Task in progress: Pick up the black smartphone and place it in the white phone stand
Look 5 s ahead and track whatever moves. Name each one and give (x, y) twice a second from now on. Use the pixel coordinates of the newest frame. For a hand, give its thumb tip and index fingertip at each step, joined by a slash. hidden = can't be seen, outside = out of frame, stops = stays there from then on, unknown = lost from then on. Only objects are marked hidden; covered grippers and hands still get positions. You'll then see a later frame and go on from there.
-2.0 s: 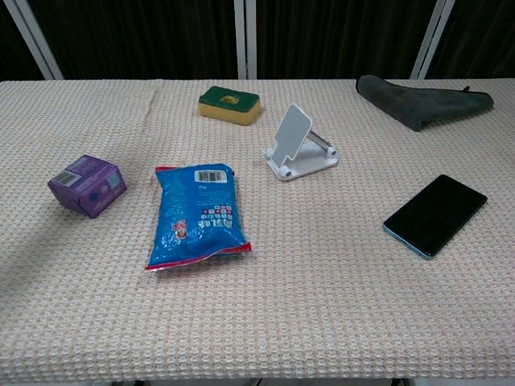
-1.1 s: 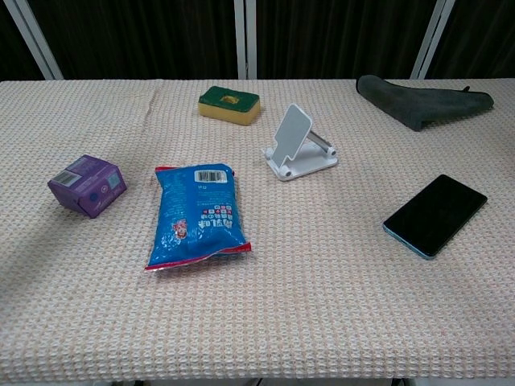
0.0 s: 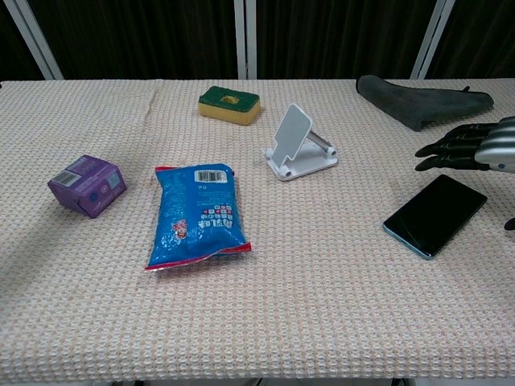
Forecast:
black smartphone: (435, 216) (435, 216) (435, 216) (439, 219) (439, 215) (438, 211) (443, 170) (429, 53) (364, 46) (329, 52) (328, 67)
right robot hand: (505, 227)/(415, 169) (480, 223)/(403, 172) (480, 224)/(418, 185) (477, 224)/(429, 192) (479, 220)/(430, 183) (478, 217)/(433, 179) (484, 182)/(443, 138) (482, 56)/(438, 8) (419, 23)/(367, 0) (376, 16)/(313, 5) (370, 38)/(314, 25)

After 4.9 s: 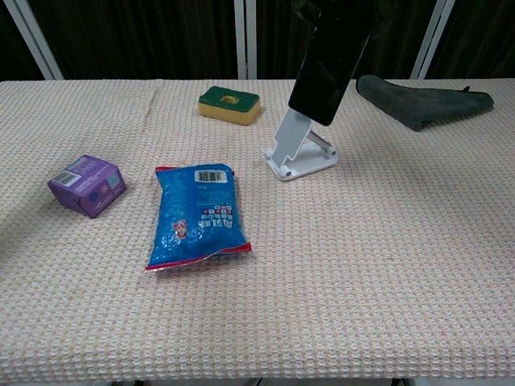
black smartphone: (331, 64) (319, 79) (316, 91) (312, 100) (308, 109) (305, 117) (304, 123) (302, 125) (304, 121) (308, 117) (310, 116)
right robot hand: (373, 34)/(315, 23) (356, 54)/(306, 37) (350, 70)/(301, 51) (344, 81)/(296, 63) (338, 93)/(292, 74) (335, 102)/(291, 83) (333, 108)/(290, 89) (329, 112)/(288, 93) (331, 110)/(289, 89) (334, 107)/(286, 83) (328, 94)/(254, 64)

